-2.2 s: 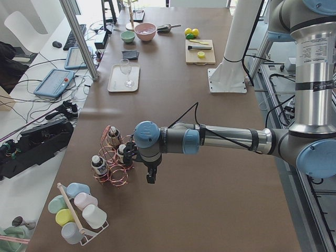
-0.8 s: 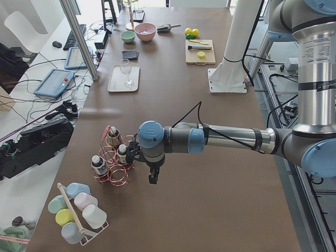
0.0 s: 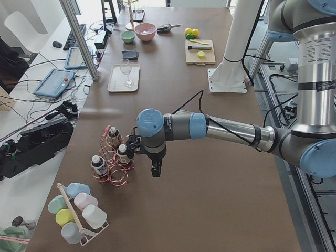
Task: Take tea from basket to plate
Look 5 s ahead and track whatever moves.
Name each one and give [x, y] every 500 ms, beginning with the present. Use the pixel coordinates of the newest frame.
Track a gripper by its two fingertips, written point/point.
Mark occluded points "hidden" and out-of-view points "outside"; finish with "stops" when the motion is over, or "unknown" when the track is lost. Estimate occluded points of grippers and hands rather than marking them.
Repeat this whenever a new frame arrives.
copper wire basket: [116, 157] [116, 157] [116, 157] [116, 157] [116, 157] [116, 157] [116, 157] [116, 157] [124, 148] [135, 134] [150, 112]
tea bottle: [114, 138] [114, 138] [114, 138] [114, 138] [114, 138] [114, 138] [114, 138] [114, 138] [122, 129] [133, 116] [146, 96]
tea bottle: [100, 167] [100, 167] [100, 167] [100, 167] [100, 167] [100, 167] [100, 167] [100, 167] [109, 157] [120, 143] [137, 121]
tea bottle: [124, 156] [124, 156] [124, 156] [124, 156] [124, 156] [124, 156] [124, 156] [124, 156] [132, 146] [144, 132] [158, 109]
robot's left gripper: [158, 173]/[160, 154] [149, 162]/[150, 147] [139, 142]/[133, 130] [132, 142]/[115, 132] [115, 140]/[96, 136] [112, 133]/[94, 130] [116, 136]/[99, 133] [118, 140]/[102, 137] [114, 138]/[109, 137] [124, 119]/[120, 118] [148, 79]/[143, 78]
robot's right gripper: [169, 6]/[170, 2] [172, 2]/outside [172, 1]/outside [171, 1]/outside [170, 1]/outside [170, 1]/outside [168, 2]/outside [165, 1]/outside [157, 4]/[152, 3] [152, 13]/[146, 12] [154, 22]/[146, 21]

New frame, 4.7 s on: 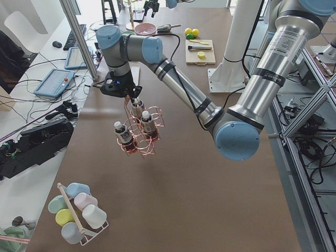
copper wire basket: [140, 129] [158, 100] [173, 75] [173, 72] [174, 70] [174, 71] [174, 73] [171, 71] stops
tea bottle: [138, 111] [151, 85] [163, 63] [164, 61] [165, 59] [166, 60] [166, 63] [164, 60] stops
tea bottle: [125, 137] [146, 109] [164, 84] [166, 81] [167, 79] [167, 79] [167, 81] [165, 78] stops
tea bottle: [149, 125] [164, 97] [178, 71] [179, 70] [179, 68] [180, 69] [179, 72] [177, 69] stops
robot's left gripper: [133, 102]/[129, 101] [158, 65]/[153, 65] [170, 48]/[166, 48] [179, 44]/[175, 44] [178, 44]/[175, 45] [176, 48]/[173, 48] [174, 49]/[171, 50] [173, 50]/[170, 50] stops
robot's right gripper: [152, 18]/[145, 16] [157, 25]/[149, 24] [164, 28]/[154, 28] [163, 29]/[154, 28] [162, 29]/[153, 28] [162, 29]/[153, 28] [162, 28]/[153, 27] [163, 28]/[154, 27] [165, 29]/[156, 29] [170, 33]/[160, 32] [171, 41]/[161, 40]

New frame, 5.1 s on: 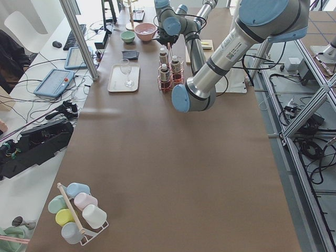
tea bottle: [164, 60] [164, 60] [164, 60] [164, 60] [164, 60] [164, 60] [163, 60] [162, 59] [162, 57] [162, 51] [159, 43]
robot's right gripper: [170, 44]/[160, 42] [170, 49]/[160, 47] [170, 50]/[160, 48] [168, 50]/[159, 48] [168, 51]/[158, 48] [167, 52]/[158, 49] [164, 52]/[159, 51] [163, 52]/[159, 51] [163, 48]/[159, 46] [166, 42]/[162, 40] [164, 34]/[160, 31]

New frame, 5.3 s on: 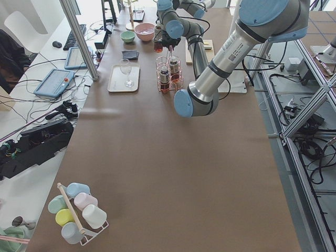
copper wire basket: [170, 71] [167, 74] [164, 78] [157, 97] [150, 116] [135, 139] [110, 164] [107, 161] [105, 157] [104, 152] [104, 147]
tea bottle: [158, 39] [152, 38] [145, 36] [138, 35] [132, 33] [125, 38] [121, 49] [123, 55] [125, 58] [126, 60] [127, 61]
tea bottle: [164, 79] [161, 83] [156, 88] [146, 106] [135, 123] [117, 145] [90, 171] [88, 172] [87, 169] [88, 165] [89, 160]
tea bottle: [174, 69] [173, 72] [171, 76] [165, 96] [158, 116] [144, 139] [120, 164] [117, 161] [115, 156] [114, 151] [113, 146]
robot's left gripper: [173, 50]/[170, 51] [173, 55]/[169, 55] [164, 51]/[160, 52] [154, 61]/[149, 60] [148, 90]/[143, 88] [130, 117]/[126, 115] [105, 136]/[101, 134] [96, 139]/[91, 138] [92, 131]/[87, 131] [91, 135]/[85, 134] [93, 137]/[88, 136]
robot's right gripper: [161, 26]/[157, 24] [152, 22]/[148, 20] [146, 26]/[142, 24] [140, 31]/[137, 28] [130, 32]/[127, 29] [120, 33]/[119, 31] [118, 37]/[117, 35] [121, 45]/[119, 43] [123, 49]/[122, 47] stops

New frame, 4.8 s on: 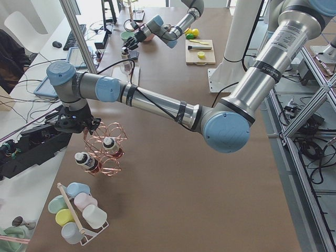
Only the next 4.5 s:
copper wire basket: [103, 149] [106, 144] [109, 138] [111, 135] stops
tea bottle: [88, 162] [91, 155] [94, 149] [96, 144] stops
tea bottle: [113, 148] [114, 143] [115, 139] [116, 136] stops
robot's left gripper: [92, 134]/[87, 133] [99, 139]/[84, 137] [106, 141]/[86, 137] [124, 144]/[104, 139] [140, 151]/[123, 140] [151, 153]/[139, 139] [156, 155]/[148, 139] [154, 160]/[154, 143] [156, 168]/[158, 151] [156, 171]/[158, 154]
robot's right gripper: [125, 51]/[123, 49] [128, 49]/[124, 44] [136, 44]/[132, 38] [149, 37]/[145, 32] [159, 33]/[158, 28] [162, 22]/[162, 17] [166, 10]/[168, 5] [168, 5]/[170, 1] [166, 4]/outside [167, 7]/[169, 2]

